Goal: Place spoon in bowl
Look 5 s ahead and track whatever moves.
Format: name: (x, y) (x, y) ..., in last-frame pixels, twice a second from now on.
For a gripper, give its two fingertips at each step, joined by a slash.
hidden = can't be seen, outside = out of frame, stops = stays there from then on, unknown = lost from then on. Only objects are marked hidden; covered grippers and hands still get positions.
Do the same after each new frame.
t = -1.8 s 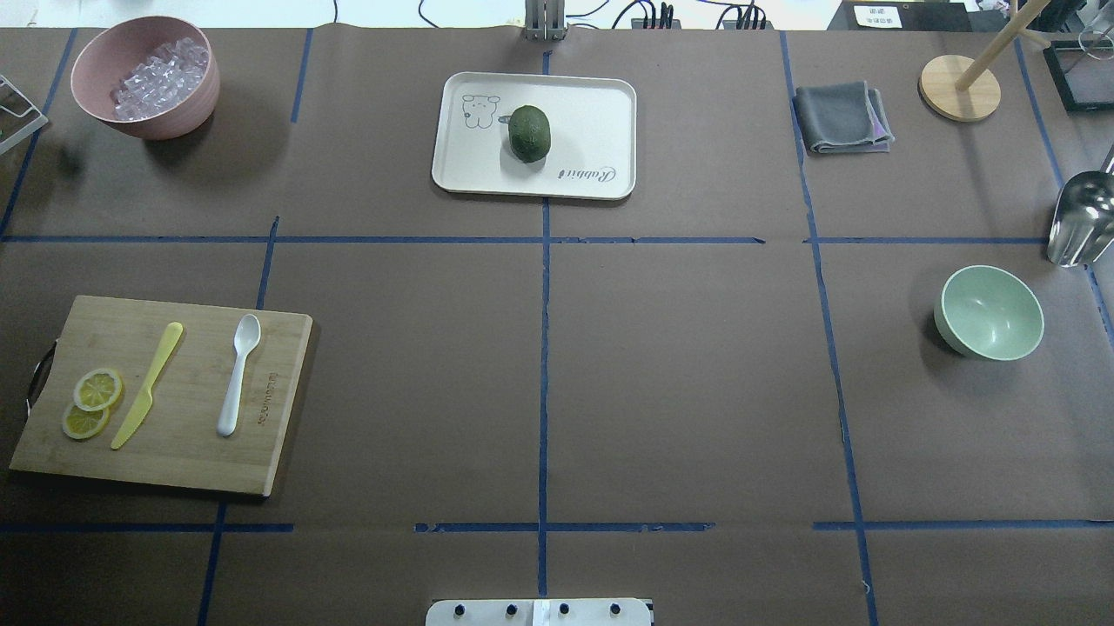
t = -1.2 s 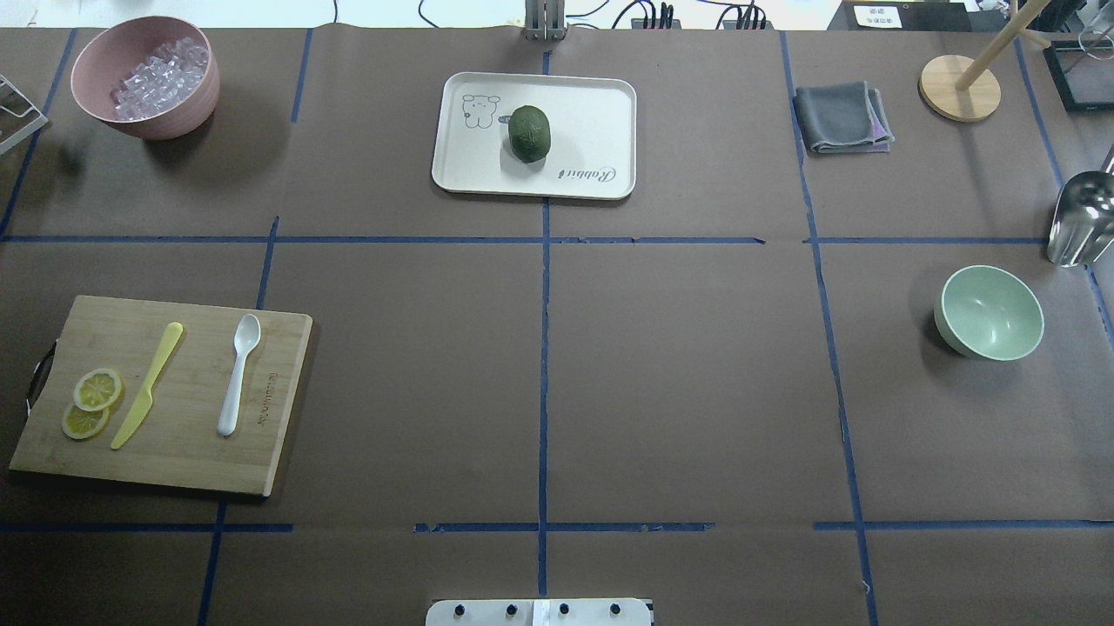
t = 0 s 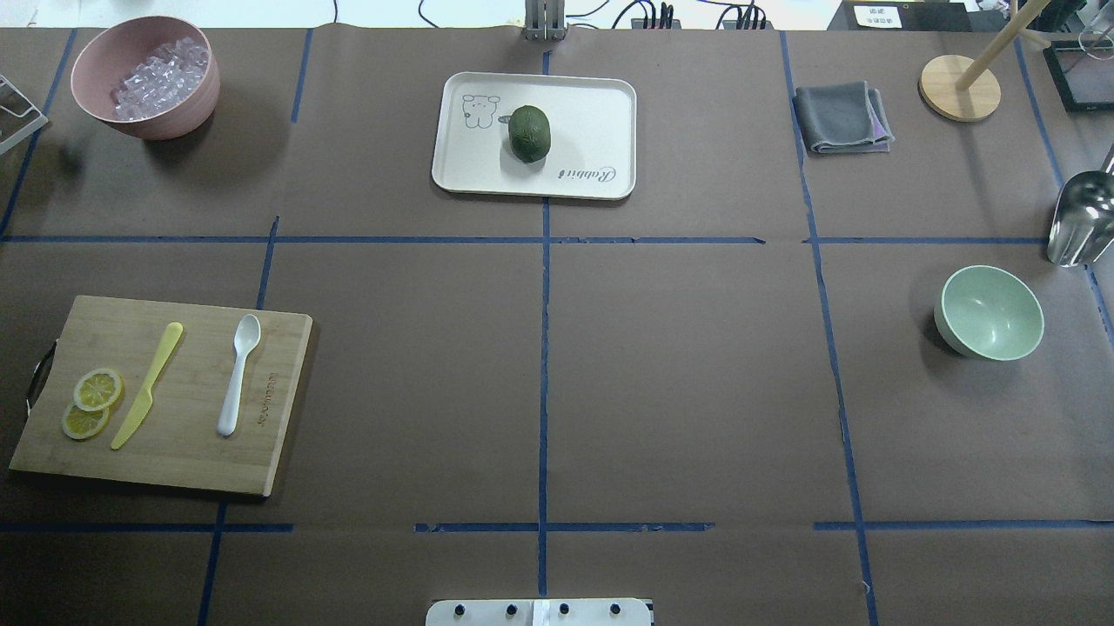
green bowl: (989, 313) (989, 313) (989, 313) (989, 313) (986, 304) (983, 295) (963, 259) (822, 232) (641, 279) (567, 314) (546, 331)
robot's right gripper: outside outside (1044, 280)/(1105, 289) (1016, 308)/(1077, 314) (1011, 316)/(1058, 320) (1025, 314)/(1027, 314) (1012, 268)/(1014, 268) (876, 234)/(879, 235) (671, 302)/(674, 303) (615, 328)/(618, 329) (596, 342)/(599, 342)

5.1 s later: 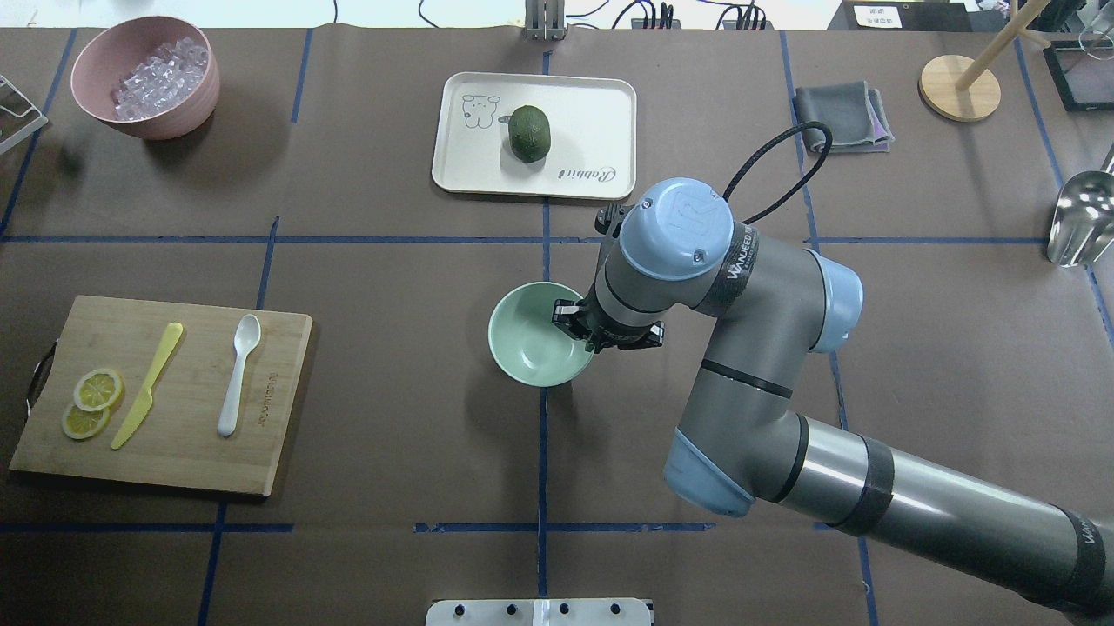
robot's left gripper: outside outside outside outside outside/(58, 279) (118, 325)/(186, 329) (192, 350)/(255, 354) (203, 366)/(261, 369) (208, 367)/(261, 371) (213, 366)/(262, 369) (224, 368)/(256, 369)
robot's right gripper: (592, 344)/(595, 345) (577, 346)/(596, 349) (554, 335)/(616, 347) (575, 305)/(643, 320) (678, 253)/(751, 257) (791, 225)/(863, 219) (876, 207)/(949, 197) (885, 204)/(957, 194) stops

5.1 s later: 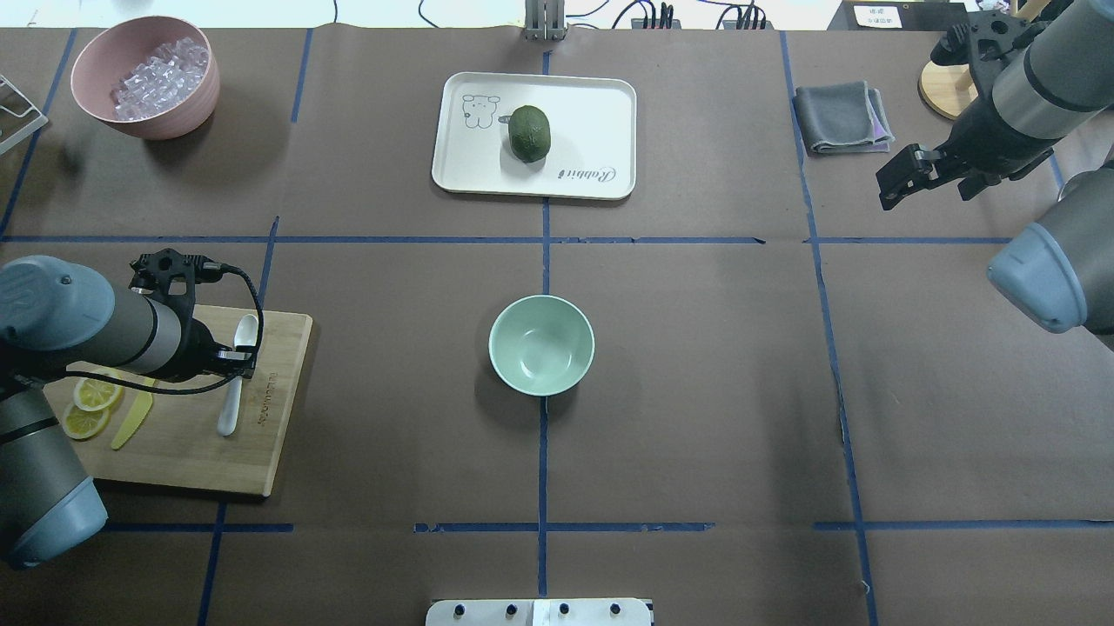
white spoon: (237, 374) (241, 373) (275, 367) (418, 360) (482, 364) (542, 369) (553, 367) stops
robot's left gripper: (229, 368)/(253, 369) (235, 370)/(246, 370) (269, 362)/(280, 361) (412, 353)/(424, 351) (544, 364)/(554, 361) (553, 364)/(563, 361) (534, 368)/(571, 356) (499, 363)/(568, 343) (320, 297)/(398, 292) (70, 227)/(145, 236) outside
robot's right gripper: (885, 204)/(958, 194) (885, 204)/(958, 194) (885, 204)/(958, 194) (889, 206)/(962, 196) (890, 206)/(964, 197) (890, 206)/(963, 196) (889, 205)/(962, 195) (892, 206)/(965, 197) (954, 202)/(1027, 192) outside outside

